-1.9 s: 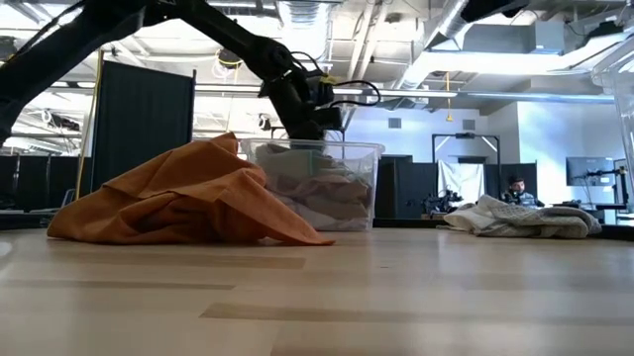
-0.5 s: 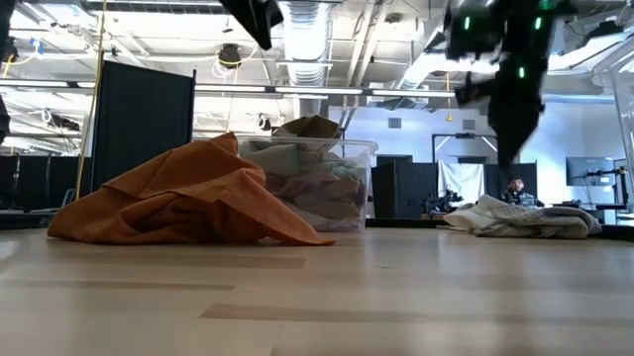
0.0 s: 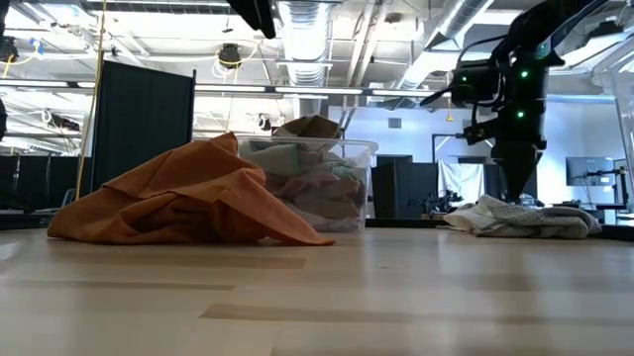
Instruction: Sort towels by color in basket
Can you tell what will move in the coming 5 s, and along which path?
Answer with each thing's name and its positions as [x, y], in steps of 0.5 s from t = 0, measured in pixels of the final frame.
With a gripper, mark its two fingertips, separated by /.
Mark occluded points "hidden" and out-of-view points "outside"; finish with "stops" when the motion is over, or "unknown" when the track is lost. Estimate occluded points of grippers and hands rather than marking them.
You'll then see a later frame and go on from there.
white cloth: [479, 214] [479, 214] [479, 217] [468, 213] [454, 204] [428, 155] [423, 146] [438, 200] [427, 212] [421, 218] [425, 210]
gray waffle towel: [532, 221] [532, 222] [536, 223] [524, 222] [508, 217] [465, 188] [453, 187] [486, 222] [483, 225] stops
robot's left gripper: [269, 37]/[255, 30] [237, 83]/[215, 70] [197, 70]/[173, 55] [185, 78]/[160, 63] stops
robot's right gripper: [510, 200]/[516, 193] [498, 201]/[507, 198] [505, 229]/[515, 228] [499, 240]/[504, 236] [481, 209]/[481, 210] [449, 137]/[450, 138] [446, 93]/[447, 96] [462, 90]/[464, 111] [440, 174]/[443, 178] [445, 235]/[448, 226] [436, 199]/[436, 199]

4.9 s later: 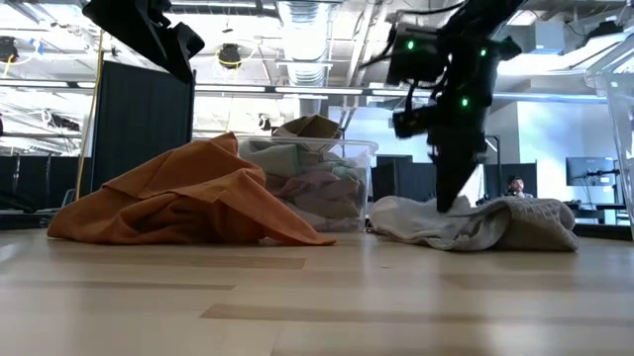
white cloth: [423, 217] [431, 184] [373, 103] [334, 78] [313, 108] [308, 135] [305, 133] [299, 122] [301, 128] [309, 146] [310, 142]
brown towel: [308, 133] [308, 133] [308, 133] [308, 133] [308, 144] [308, 155] [308, 157] [308, 154] [308, 155] [308, 162] [308, 161]
robot's right gripper: [438, 213]/[440, 211] [421, 145]/[422, 145] [384, 59]/[385, 60] [346, 16]/[346, 17] [325, 101]/[325, 102] [316, 171]/[317, 171] [319, 160]/[322, 161] [317, 100]/[325, 106] [288, 89]/[295, 94] [303, 167]/[310, 169] [304, 135]/[311, 139]

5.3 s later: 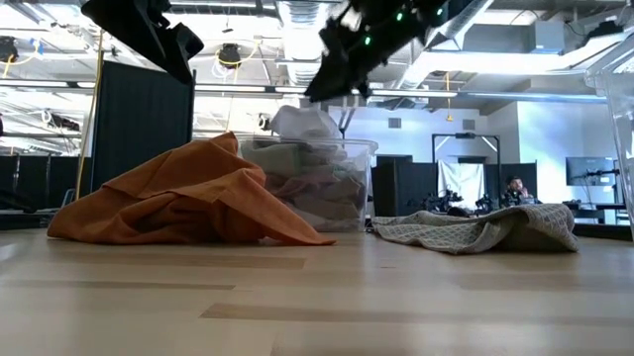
white cloth: [306, 130] [306, 130] [306, 130] [306, 130] [306, 130] [306, 130] [306, 130] [306, 130] [306, 130] [310, 136] [319, 151]
orange towel: [186, 200] [186, 200] [186, 203] [192, 210] [213, 213] [213, 211] [217, 183] [242, 118] [267, 62] [285, 64] [302, 119]
robot's left gripper: [185, 79]/[161, 64] [179, 126]/[153, 121] [179, 174]/[131, 183] [167, 233]/[117, 249] [168, 261]/[142, 271] [166, 258]/[163, 259] [194, 186]/[192, 186] [218, 104]/[217, 104] [252, 25]/[252, 25] [271, 59]/[271, 59] [286, 123]/[286, 123]
robot's right gripper: [304, 95]/[310, 100] [327, 26]/[329, 36] outside outside outside outside outside outside outside outside outside

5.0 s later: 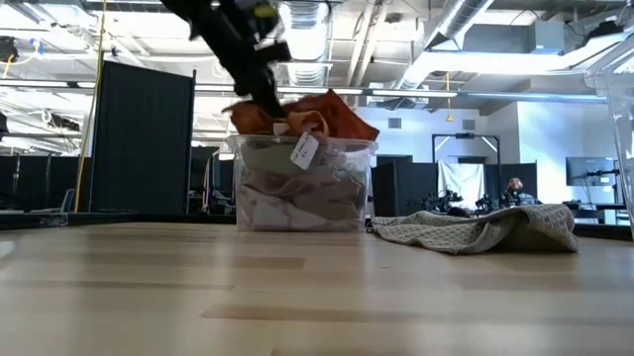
orange towel: [302, 119] [304, 139] [305, 135] [303, 129] stops
robot's left gripper: [286, 123]/[286, 123] [289, 178]/[289, 178] [289, 158]/[289, 157] [280, 95]/[279, 92] [266, 78]/[257, 70] [236, 74]/[207, 58] [192, 76]/[139, 56] [191, 102]/[136, 85] [200, 101]/[146, 83] [204, 93]/[151, 74] [207, 95]/[155, 76]
robot's right gripper: outside outside outside outside [476, 36]/[468, 44] [456, 97]/[451, 100] [454, 173]/[454, 175] [448, 221]/[452, 220] [443, 242]/[450, 241] [432, 254]/[434, 249] [446, 232]/[446, 232]

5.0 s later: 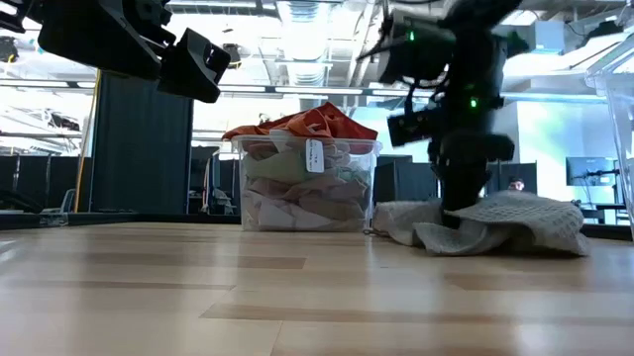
gray waffle towel: [481, 224] [464, 168] [477, 100] [483, 88] [455, 63] [406, 49] [354, 40] [336, 52] [324, 78] [332, 124] [334, 143]
orange towel: [303, 129] [303, 129] [303, 129] [303, 129] [303, 129] [303, 129] [303, 129] [303, 129] [303, 131] [302, 136] [300, 143]
robot's left gripper: [207, 95]/[155, 76] [213, 85]/[162, 66] [215, 84]/[165, 64] [216, 84]/[166, 64] [219, 86]/[171, 68] [232, 109]/[197, 100] [226, 142]/[195, 138] [208, 170]/[176, 170] [185, 194]/[152, 192] [185, 176]/[145, 172] [189, 176]/[151, 172]
robot's right gripper: [446, 232]/[446, 232] [425, 127]/[424, 126] [447, 15]/[447, 16] outside outside outside outside outside [316, 41]/[317, 41] [308, 141]/[309, 140] [306, 172]/[307, 172]

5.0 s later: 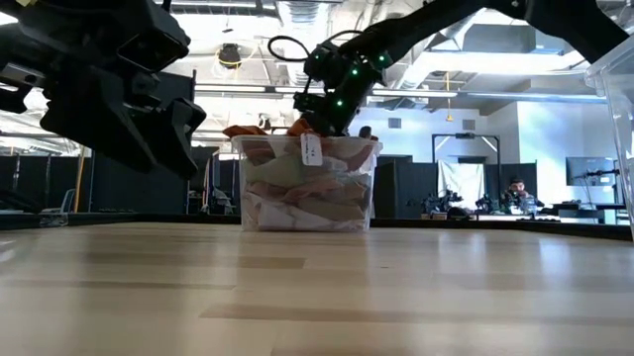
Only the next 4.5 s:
gray waffle towel: [334, 143] [333, 122] stops
robot's left gripper: [189, 176]/[151, 172] [190, 176]/[153, 172] [191, 174]/[156, 170] [206, 61]/[182, 49] [186, 48]/[167, 36] [178, 69]/[163, 57] [174, 86]/[157, 75] [174, 113]/[156, 104] [168, 145]/[151, 137] [160, 163]/[142, 159]
robot's right gripper: [306, 172]/[307, 172] [307, 118]/[312, 120] [343, 45]/[346, 54] outside outside outside/[526, 13] [532, 36]/[521, 51] [519, 76]/[512, 88] [513, 92]/[510, 105] [513, 93]/[510, 106]

